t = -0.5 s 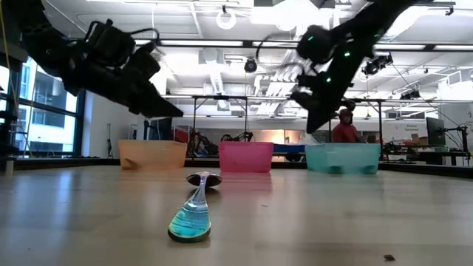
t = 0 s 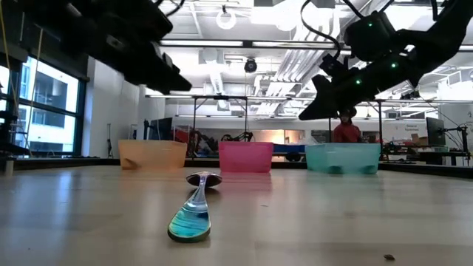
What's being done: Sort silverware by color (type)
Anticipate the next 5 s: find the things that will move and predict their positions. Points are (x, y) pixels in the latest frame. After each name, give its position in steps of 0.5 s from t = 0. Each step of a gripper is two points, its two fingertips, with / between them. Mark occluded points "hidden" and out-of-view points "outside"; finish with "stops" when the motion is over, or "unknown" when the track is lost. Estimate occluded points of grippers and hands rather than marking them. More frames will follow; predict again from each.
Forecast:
iridescent metal spoon: (194, 208) (194, 208) (194, 208) (194, 208) (187, 179) (180, 150) (173, 126) (164, 121) hidden hidden hidden
robot's left gripper: (191, 86)/(190, 86) (157, 82)/(149, 78) (200, 101)/(174, 99) (221, 163)/(194, 173) (206, 187)/(183, 196) (178, 183)/(178, 183) (164, 128)/(163, 128) (160, 114)/(160, 114) (153, 146)/(153, 146) (155, 141)/(157, 141) (175, 106)/(176, 106)
robot's right gripper: (299, 117)/(299, 117) (294, 110)/(294, 110) (292, 106)/(292, 106) (292, 106)/(292, 106) (292, 105)/(292, 105) (292, 107)/(292, 107) (292, 108)/(292, 108) (289, 99)/(289, 99) stops

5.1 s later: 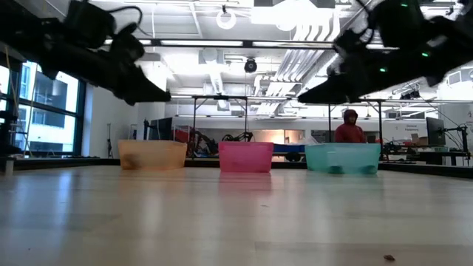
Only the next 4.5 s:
robot's left gripper: (172, 100)/(172, 99) (147, 70)/(147, 70) (130, 69)/(130, 69) (126, 67)/(126, 67) (128, 71)/(128, 71) stops
robot's right gripper: (296, 100)/(296, 100) (337, 91)/(337, 91) (350, 83)/(350, 83) (359, 79)/(359, 79) stops

